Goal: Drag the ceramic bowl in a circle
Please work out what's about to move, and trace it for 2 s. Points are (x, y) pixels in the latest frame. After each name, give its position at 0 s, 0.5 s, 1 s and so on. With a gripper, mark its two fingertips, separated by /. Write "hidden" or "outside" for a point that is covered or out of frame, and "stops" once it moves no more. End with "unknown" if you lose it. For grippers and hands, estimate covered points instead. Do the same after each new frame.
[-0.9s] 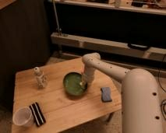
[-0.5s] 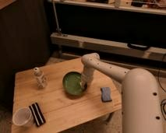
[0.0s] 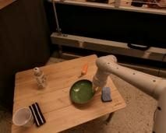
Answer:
green ceramic bowl: (82, 92) (89, 100) (75, 116) (63, 113) (56, 102)
robot's right gripper: (97, 93)/(96, 93) (100, 102)/(98, 101) (86, 114)/(85, 114) (75, 107)/(74, 107) (67, 96)/(66, 96)

